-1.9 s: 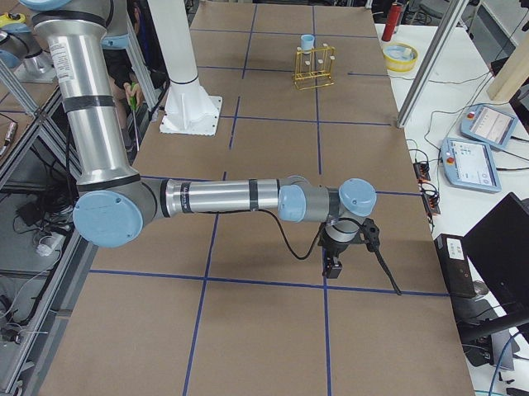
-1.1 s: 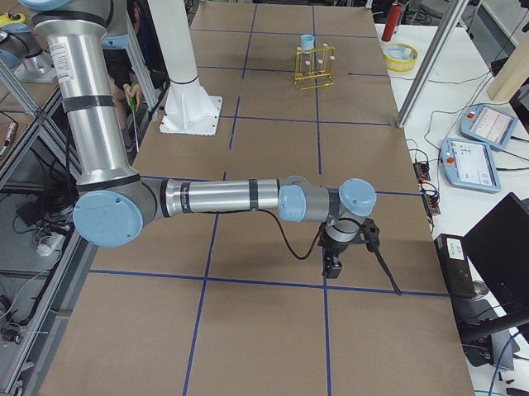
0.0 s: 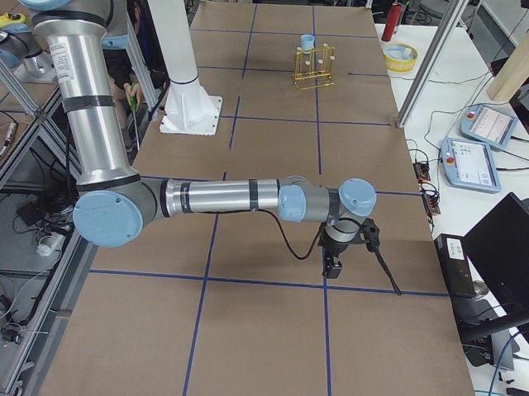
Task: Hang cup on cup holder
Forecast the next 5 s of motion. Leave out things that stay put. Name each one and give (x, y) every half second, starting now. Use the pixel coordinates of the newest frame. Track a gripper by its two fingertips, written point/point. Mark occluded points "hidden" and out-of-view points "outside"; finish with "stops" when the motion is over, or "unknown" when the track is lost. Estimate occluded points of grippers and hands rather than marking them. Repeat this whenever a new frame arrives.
robot's left gripper: outside (305, 3)/(305, 9) (307, 9)/(307, 14) (309, 13)/(309, 18) (311, 13)/(311, 18) (314, 14)/(314, 20) (316, 17)/(316, 24) (314, 23)/(315, 31) (307, 29)/(308, 36) (300, 33)/(302, 40) (298, 34)/(300, 42)

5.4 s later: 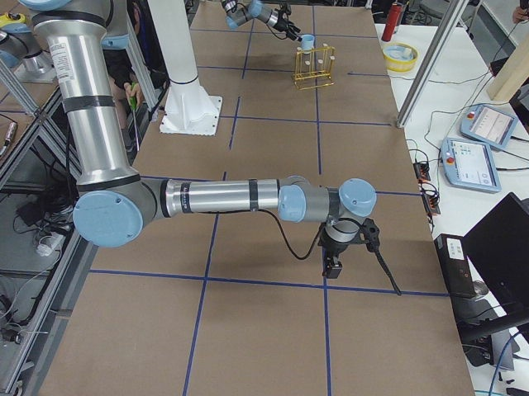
robot's left gripper: (297, 36)/(299, 44) (297, 39)/(298, 48) (297, 43)/(299, 51) (297, 45)/(299, 53) (300, 44)/(302, 52) (304, 44)/(306, 52) (305, 46)/(307, 54) stops

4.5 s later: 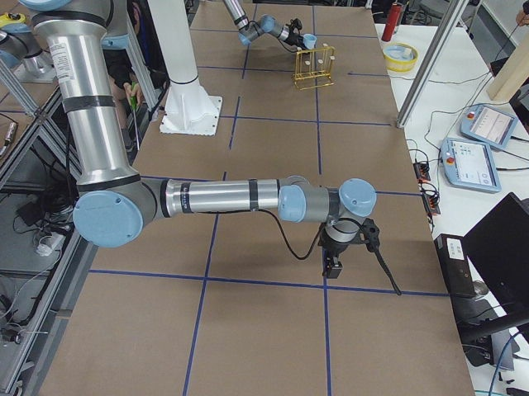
light blue cup: (308, 42) (310, 41) (311, 39) (310, 35) (308, 27) (305, 19) (304, 17) (302, 17) (299, 21) stops
robot's left gripper: (306, 49)/(308, 56) (307, 50)/(309, 56) (309, 48)/(311, 53) (312, 44)/(314, 49) (311, 34)/(312, 38) (305, 28)/(306, 33) (305, 22)/(305, 31) (305, 17)/(304, 29) (303, 19)/(301, 32) (303, 19)/(300, 31) (304, 14)/(301, 24)

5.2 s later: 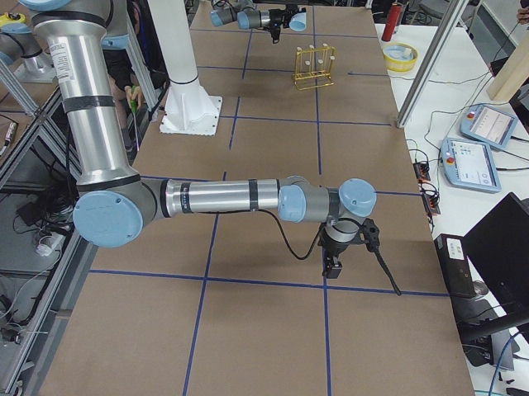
light blue cup: (298, 21) (297, 23) (296, 24) (295, 26) (295, 31) (295, 34) (296, 36) (296, 39) (297, 42) (297, 46) (297, 49)
robot's left gripper: (304, 14)/(301, 22) (303, 14)/(301, 20) (302, 15)/(301, 19) (300, 23)/(299, 25) (300, 28)/(299, 29) (300, 30)/(299, 30) (300, 33)/(300, 33) (301, 37)/(300, 36) (301, 40)/(300, 39) (302, 45)/(300, 44) (301, 48)/(300, 47)

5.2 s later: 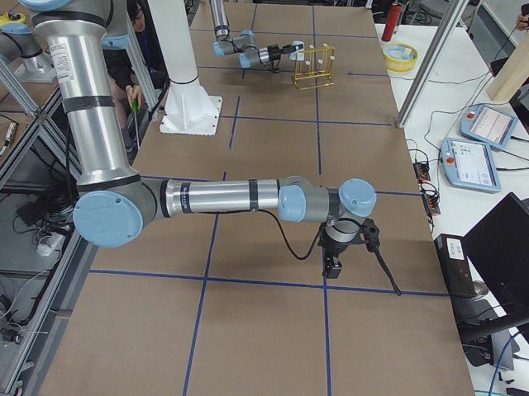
robot's left gripper: (301, 49)/(300, 48) (300, 49)/(299, 48) (299, 48)/(298, 46) (298, 35)/(297, 35) (296, 19)/(296, 23) (294, 6)/(295, 18) (294, 1)/(293, 19) (297, 5)/(294, 24) (301, 18)/(292, 33) (299, 27)/(289, 37) (306, 21)/(298, 30)

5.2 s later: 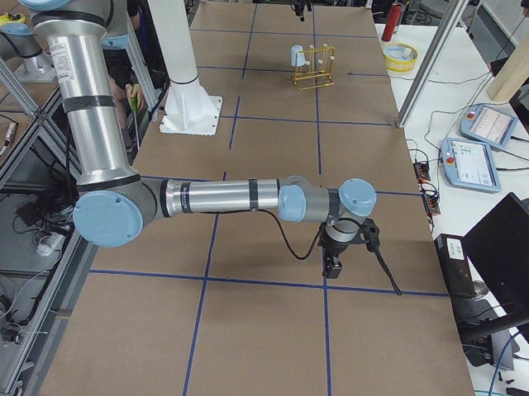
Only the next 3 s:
robot's left gripper: (307, 16)/(300, 25) (302, 11)/(295, 18) (298, 1)/(294, 8) stops

